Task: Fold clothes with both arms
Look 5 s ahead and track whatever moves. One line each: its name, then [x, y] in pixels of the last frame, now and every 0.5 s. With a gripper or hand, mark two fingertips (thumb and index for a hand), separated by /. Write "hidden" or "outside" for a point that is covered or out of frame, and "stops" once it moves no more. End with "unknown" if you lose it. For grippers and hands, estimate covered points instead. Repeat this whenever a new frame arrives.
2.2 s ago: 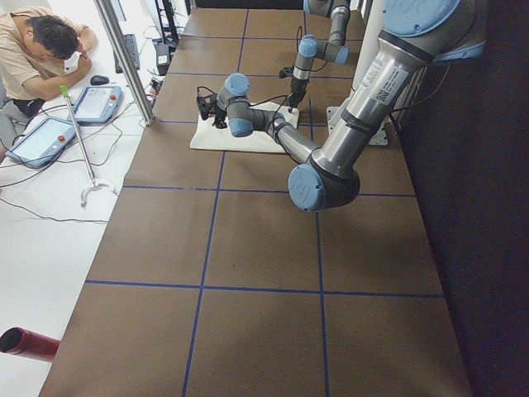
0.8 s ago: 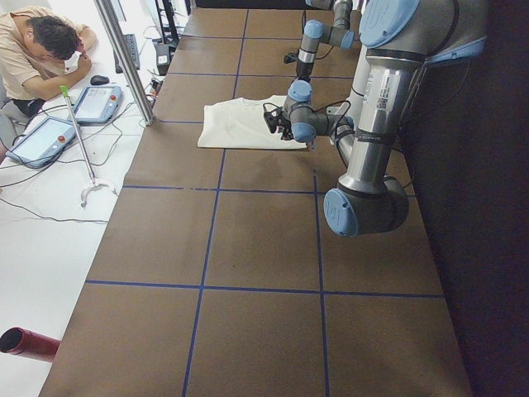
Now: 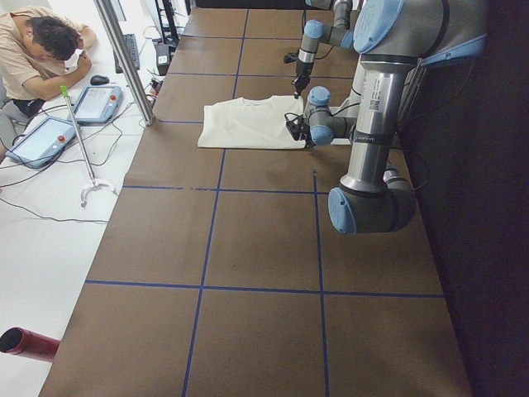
cream shirt: [252, 124] [252, 124] [252, 124] [252, 124] [256, 123] [260, 122] [261, 121] [251, 121] [246, 122] [242, 122] [241, 122]
hand on the left: [81, 56]/[85, 53] [80, 57]/[85, 53] [80, 57]/[84, 54] [79, 58]/[83, 55] [79, 58]/[83, 55] [79, 58]/[83, 55] [82, 57]/[87, 55] [92, 55]/[100, 55] stops
hand on the right: [79, 45]/[84, 52] [79, 46]/[84, 53] [78, 47]/[84, 53] [78, 48]/[83, 54] [77, 46]/[83, 53] [76, 45]/[83, 52] [78, 45]/[84, 53] [87, 51]/[92, 57] stops
robot's left gripper: [307, 147]/[302, 140] [309, 148]/[305, 142] [308, 149]/[304, 143] [307, 147]/[305, 144] [304, 141]/[304, 141] [313, 125]/[313, 125] [299, 113]/[299, 113] [269, 114]/[269, 114] [242, 125]/[242, 125] [229, 134]/[229, 133] [219, 129]/[219, 122]
robot's right gripper: [296, 99]/[296, 98] [296, 98]/[296, 98] [296, 98]/[296, 98] [296, 98]/[296, 98] [296, 98]/[297, 98] [305, 91]/[305, 91] [290, 80]/[291, 80] [258, 81]/[259, 81] [239, 92]/[240, 92] [233, 99]/[233, 99] [231, 98]/[232, 98]

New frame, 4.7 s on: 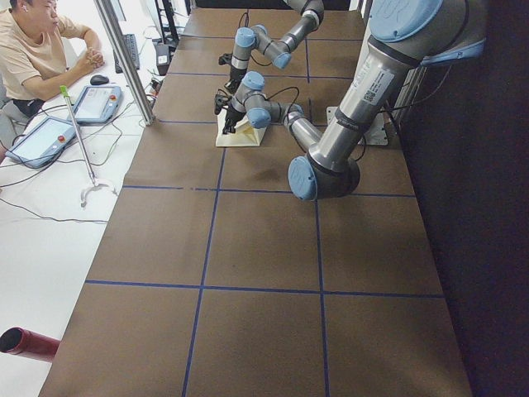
hand on the left: [93, 53]/[102, 55] [96, 52]/[105, 53] [82, 40]/[87, 39] [59, 21]/[57, 17] [45, 10]/[40, 4] [43, 11]/[40, 4] [43, 12]/[42, 4] [44, 12]/[42, 4] [41, 12]/[40, 4] [43, 13]/[42, 4] [45, 13]/[44, 5]
robot's left gripper: [224, 133]/[224, 132] [222, 132]/[222, 124] [237, 139]/[237, 139] [248, 134]/[248, 134] [267, 133]/[267, 133] [279, 133]/[279, 133] [262, 121]/[262, 121] [262, 125]/[262, 125] [259, 136]/[259, 135] [258, 134]/[258, 134] [243, 128]/[243, 128]
robot's right gripper: [232, 99]/[233, 99] [231, 98]/[231, 98] [231, 98]/[232, 98] [231, 98]/[232, 98] [231, 98]/[232, 98] [231, 98]/[232, 98] [221, 88]/[227, 85] [215, 75]/[227, 70] [216, 73]/[228, 69] [220, 79]/[231, 74] [233, 99]/[242, 94]

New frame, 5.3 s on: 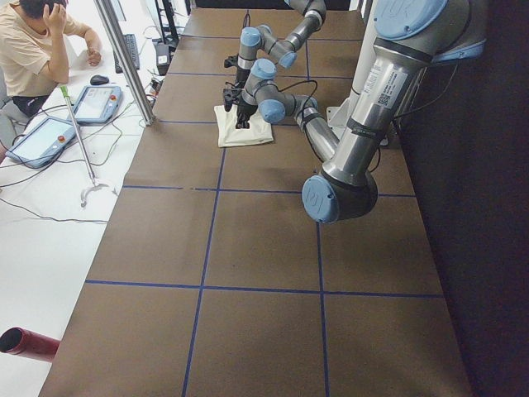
hand on the left: [46, 13]/[45, 5] [49, 15]/[49, 7] [53, 16]/[55, 10] [58, 18]/[63, 13] [61, 19]/[68, 15] [61, 20]/[69, 16] [60, 19]/[67, 15] [58, 18]/[65, 13] [54, 17]/[57, 11] [48, 16]/[47, 9] [41, 16]/[36, 10]
robot's right gripper: [237, 102]/[243, 99] [229, 97]/[237, 95] [225, 98]/[236, 96] [225, 102]/[234, 100] [228, 101]/[229, 100] [221, 101]/[222, 101] [214, 96]/[218, 94] [221, 91]/[233, 85] [233, 99]/[238, 96] [223, 103]/[223, 103] [200, 93]/[200, 93]

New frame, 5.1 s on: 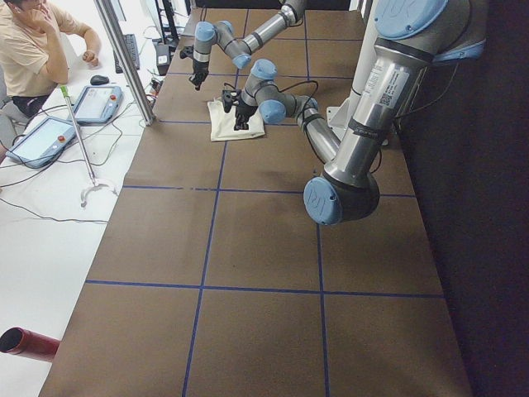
hand on the left: [41, 17]/[35, 10] [44, 16]/[38, 10] [48, 15]/[42, 9] [50, 15]/[47, 9] [51, 15]/[53, 10] [53, 16]/[59, 11] [58, 19]/[66, 17] [63, 21]/[73, 22] [67, 25]/[77, 27] [69, 29]/[80, 33] [71, 33]/[82, 38]
robot's left gripper: [236, 129]/[236, 129] [231, 117]/[231, 117] [228, 106]/[228, 106] [230, 113]/[230, 113] [228, 117]/[228, 117] [203, 119]/[203, 119] [193, 123]/[193, 123] [185, 156]/[185, 155] [174, 196]/[174, 195] [205, 256]/[211, 238] [219, 272]/[226, 244]
robot's right gripper: [198, 91]/[198, 91] [201, 64]/[201, 64] [210, 49]/[210, 49] [213, 50]/[213, 50] [214, 53]/[214, 53] [216, 57]/[216, 57] [215, 50]/[215, 50] [216, 26]/[216, 26] [227, 5]/[227, 5] [239, 9]/[240, 6] [241, 12]/[243, 5]

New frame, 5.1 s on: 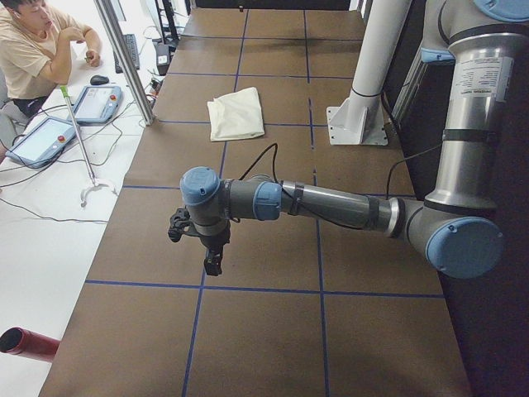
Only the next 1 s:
hand on the left: [71, 34]/[83, 39] [67, 62]/[75, 67] [63, 87]/[68, 93]

